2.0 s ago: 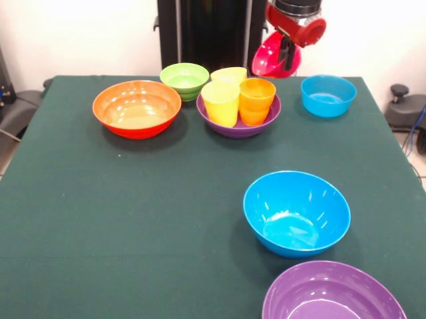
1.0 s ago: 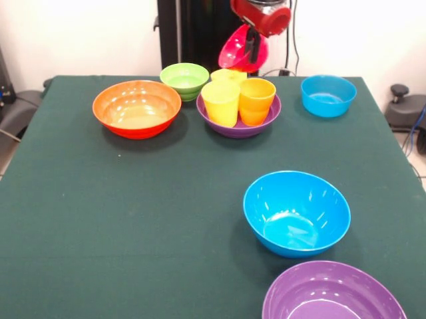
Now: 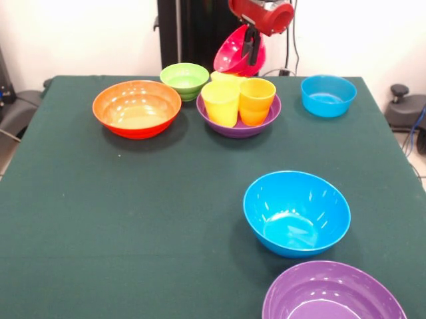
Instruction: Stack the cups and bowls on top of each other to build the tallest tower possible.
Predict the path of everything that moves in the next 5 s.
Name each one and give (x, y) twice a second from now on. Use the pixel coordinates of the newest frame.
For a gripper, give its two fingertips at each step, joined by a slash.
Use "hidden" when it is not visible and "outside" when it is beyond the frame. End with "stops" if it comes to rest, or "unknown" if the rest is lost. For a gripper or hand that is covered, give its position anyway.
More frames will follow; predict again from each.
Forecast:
small red bowl: (240, 52) (236, 58) (232, 60) (229, 86) (246, 103) (252, 104) stops
bright yellow cup: (222, 104) (222, 104) (222, 104) (225, 106) (234, 108) stops
gripper: (248, 63)/(248, 63) (245, 70)/(245, 70) (238, 73)/(238, 73) (243, 79)/(230, 67) (243, 79)/(230, 67) (243, 76)/(229, 65) (243, 73)/(229, 62) (218, 72)/(204, 61) (151, 86)/(140, 72) (113, 116)/(101, 102) (133, 141)/(119, 128)

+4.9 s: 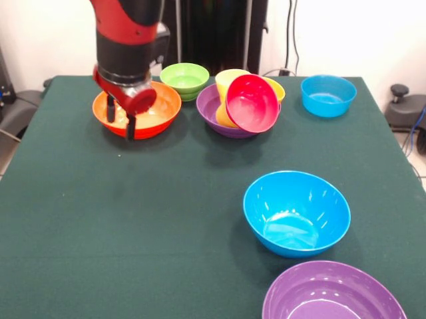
gripper: (127, 138)/(113, 124) (146, 147)/(132, 134) (144, 146)/(130, 133) (136, 135)/(121, 122) (138, 123)/(124, 111) (155, 111)/(141, 99) (151, 112)/(138, 100) (151, 119)/(138, 107) (154, 117)/(141, 106) (157, 118)/(144, 107) (160, 119)/(146, 108)

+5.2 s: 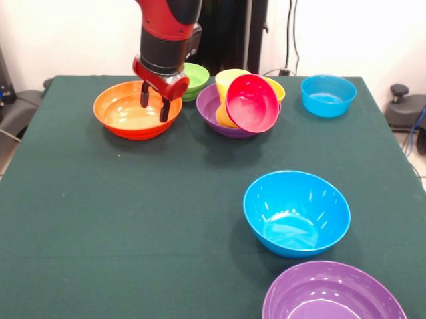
wide orange bowl: (138, 110) (139, 111) (139, 111) (139, 111) (141, 107) (147, 101) (147, 103) (132, 106) (127, 105) stops
gripper: (161, 120)/(147, 109) (163, 119)/(149, 107) (168, 118)/(154, 107) (170, 118)/(156, 107) (173, 122)/(159, 111) (178, 132)/(164, 122) (179, 134)/(165, 123) (172, 130)/(159, 119) (167, 124)/(153, 113) (171, 126)/(157, 115) (174, 128)/(161, 117)

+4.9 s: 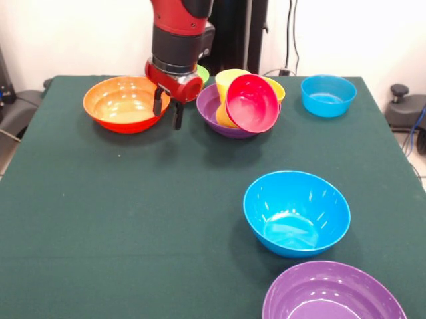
wide orange bowl: (126, 104) (124, 101) (124, 102) (124, 103) (124, 103) (124, 103) (124, 103) (123, 103) (121, 102) (114, 95) (99, 92)
gripper: (174, 127)/(160, 117) (175, 128)/(162, 117) (173, 126)/(159, 115) (169, 112)/(155, 101) (166, 105)/(152, 94) (167, 108)/(154, 96) (165, 114)/(152, 102) (165, 116)/(153, 104) (163, 116)/(151, 105) (150, 113)/(146, 110) (129, 115)/(127, 113)

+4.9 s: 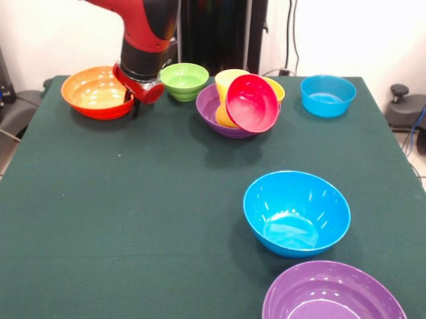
wide orange bowl: (99, 92) (95, 93) (95, 93) (102, 79) (147, 80) (189, 79) (201, 68) (188, 35) (174, 1) (180, 1) (193, 18)
gripper: (130, 115)/(129, 113) (127, 115)/(125, 113) (120, 106)/(120, 106) (120, 89)/(120, 89) (166, 87)/(166, 87) (223, 87)/(223, 87) (236, 82)/(236, 82) (216, 47)/(216, 47) (199, 3)/(199, 3) (207, 4)/(207, 4) (215, 23)/(215, 23)

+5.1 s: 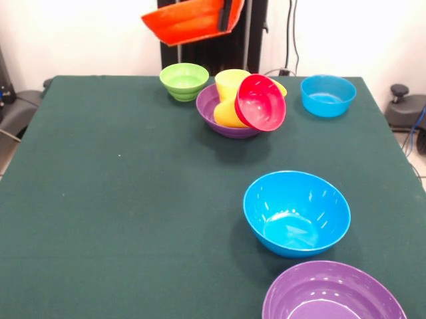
wide orange bowl: (194, 20) (206, 44) (226, 50) (234, 52) (237, 61) (235, 64) (233, 63) (230, 62) (224, 63) (215, 66) (207, 70)
gripper: (218, 28)/(218, 28) (229, 52)/(229, 52) (247, 58)/(247, 58) (262, 61)/(262, 61) (259, 72)/(259, 72) (257, 78)/(257, 78) (256, 78)/(256, 78) (252, 79)/(252, 79) (243, 81)/(243, 81) (241, 86)/(238, 83) (238, 105)/(228, 92)

